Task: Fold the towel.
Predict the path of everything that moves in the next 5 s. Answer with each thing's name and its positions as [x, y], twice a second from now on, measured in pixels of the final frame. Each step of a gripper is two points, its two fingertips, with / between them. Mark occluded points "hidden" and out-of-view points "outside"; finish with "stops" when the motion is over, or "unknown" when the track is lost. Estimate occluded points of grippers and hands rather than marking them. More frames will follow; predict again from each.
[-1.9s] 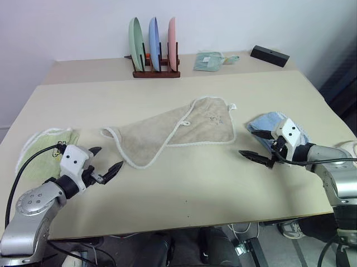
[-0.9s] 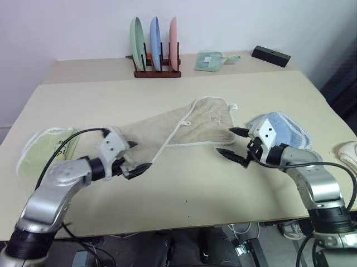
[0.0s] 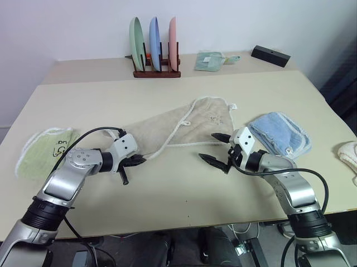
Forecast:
beige towel: [174, 129] [157, 144] [148, 154] [139, 165] [136, 169] [137, 169] [144, 159] [149, 153] stops
left gripper: [143, 156]/[147, 160] [113, 181]/[116, 185] [102, 196]/[105, 200] [100, 216]/[104, 220] [102, 220]/[106, 224] [104, 217]/[107, 221] [106, 199]/[109, 203] [109, 181]/[111, 184] [110, 179]/[113, 182] [111, 184]/[114, 187] [112, 186]/[115, 190]
right gripper: [211, 135]/[198, 154] [226, 107]/[214, 130] [213, 105]/[209, 129] [197, 102]/[197, 125] [176, 100]/[183, 122] [171, 109]/[176, 119] [187, 113]/[188, 116] [205, 130]/[206, 132] [211, 127]/[213, 139] [211, 112]/[215, 130] [205, 104]/[213, 124]

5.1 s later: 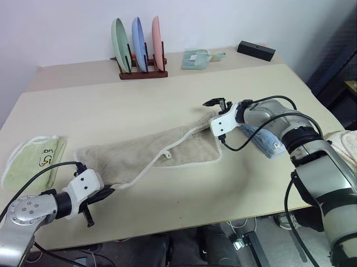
beige towel: [148, 153] [150, 154] [145, 77] [150, 112] [155, 147] [155, 153] [153, 151] [154, 150] [156, 150] [159, 149] [162, 149]
left gripper: [112, 186]/[115, 190] [112, 189]/[115, 192] [66, 49]/[70, 52] [72, 104]/[77, 107] [79, 160]/[83, 162] [90, 151]/[94, 153] [87, 147]/[98, 155] [94, 145]/[110, 156] [111, 146]/[125, 158] [122, 146]/[135, 159] [131, 145]/[144, 159]
right gripper: [202, 105]/[211, 125] [206, 114]/[209, 116] [231, 36]/[233, 41] [230, 83]/[232, 88] [228, 130]/[231, 135] [220, 128]/[221, 132] [218, 115]/[218, 135] [225, 114]/[221, 134] [225, 123]/[218, 142] [227, 133]/[223, 148] [216, 154]/[220, 158]

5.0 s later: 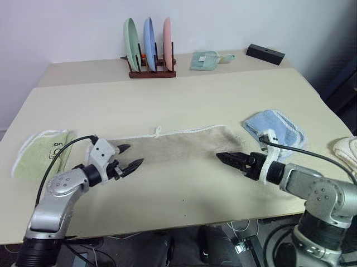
left gripper: [131, 145]/[144, 159] [143, 147]/[156, 161] [151, 152]/[163, 167] [153, 149]/[164, 164] [152, 149]/[164, 164] [146, 153]/[159, 166] [134, 160]/[149, 171] [122, 170]/[139, 177] [117, 176]/[119, 172] [109, 155]/[111, 150] [132, 154]/[135, 152]
right gripper: [216, 154]/[220, 158] [227, 146]/[229, 150] [237, 139]/[239, 142] [209, 141]/[210, 144] [181, 146]/[179, 149] [180, 140]/[177, 148] [189, 130]/[187, 135] [182, 137]/[178, 145] [178, 107]/[167, 132] [180, 109]/[168, 133] [188, 110]/[176, 134]

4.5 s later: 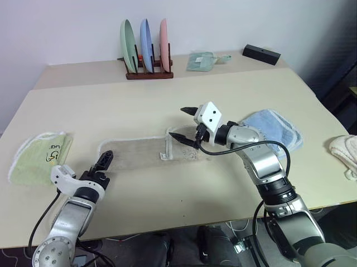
beige towel: [156, 150] [158, 149] [159, 148] [161, 147] [161, 147] [161, 148] [160, 149] [159, 148] [160, 148] [158, 144] [289, 119]
left gripper: [109, 155]/[111, 150] [132, 154]/[135, 152] [156, 153]/[158, 153] [174, 149]/[179, 155] [156, 138]/[160, 141] [151, 136]/[154, 137] [148, 147]/[151, 149] [133, 148]/[136, 150] [135, 153]/[138, 156] [137, 156]/[140, 159] [160, 145]/[162, 147]
right gripper: [180, 109]/[168, 133] [188, 110]/[176, 134] [195, 112]/[184, 135] [202, 112]/[191, 135] [190, 115]/[185, 125] [172, 127]/[171, 130] [175, 146]/[172, 151] [192, 136]/[181, 148] [172, 146]/[173, 151] [174, 143]/[176, 146] [300, 123]/[301, 127]

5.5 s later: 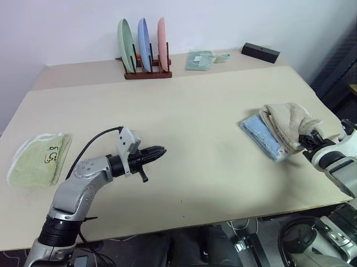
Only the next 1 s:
left gripper: [165, 147]/[167, 150] [146, 142]/[149, 145] [124, 136]/[128, 139]
right gripper: [299, 137]/[301, 141] [289, 117]/[281, 129] [279, 95]/[255, 111]

